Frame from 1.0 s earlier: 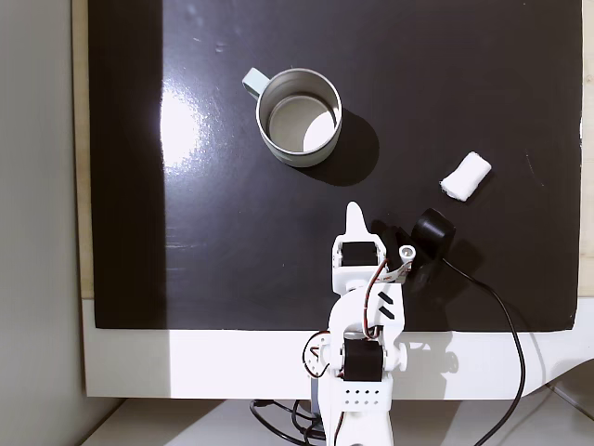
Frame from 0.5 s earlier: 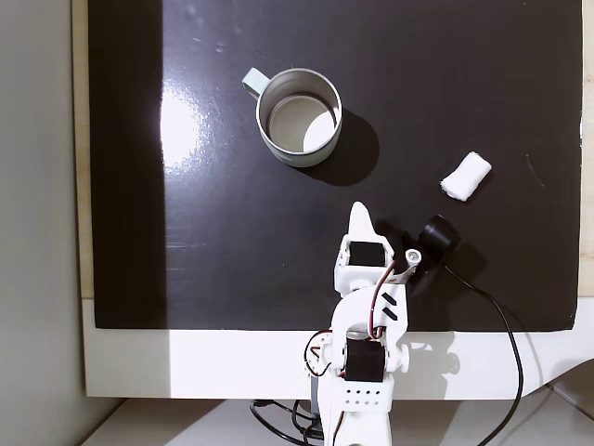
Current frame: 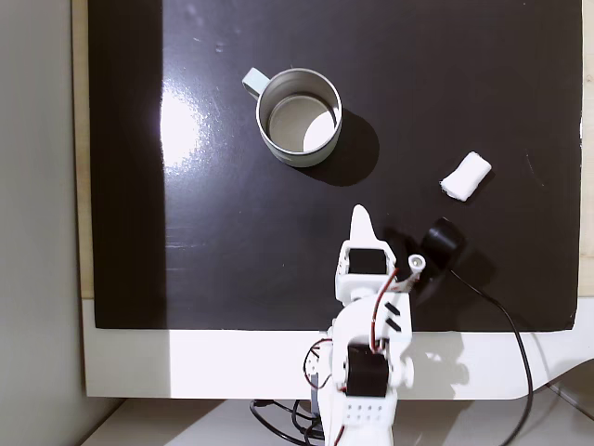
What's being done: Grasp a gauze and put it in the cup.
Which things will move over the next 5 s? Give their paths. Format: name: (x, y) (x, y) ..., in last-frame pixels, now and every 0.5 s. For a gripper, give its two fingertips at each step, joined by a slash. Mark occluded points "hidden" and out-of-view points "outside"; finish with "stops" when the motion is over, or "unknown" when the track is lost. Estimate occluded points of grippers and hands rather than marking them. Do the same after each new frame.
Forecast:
gripper: (363, 207)/(363, 207) (401, 221)/(401, 220) (484, 208)/(483, 193) (503, 202)/(491, 174) (477, 200)/(451, 170) (468, 202)/(444, 175) (463, 198)/(441, 173) (464, 193)/(460, 187) (473, 172)/(469, 165) (478, 154)/(474, 146) (360, 125)/(356, 117)

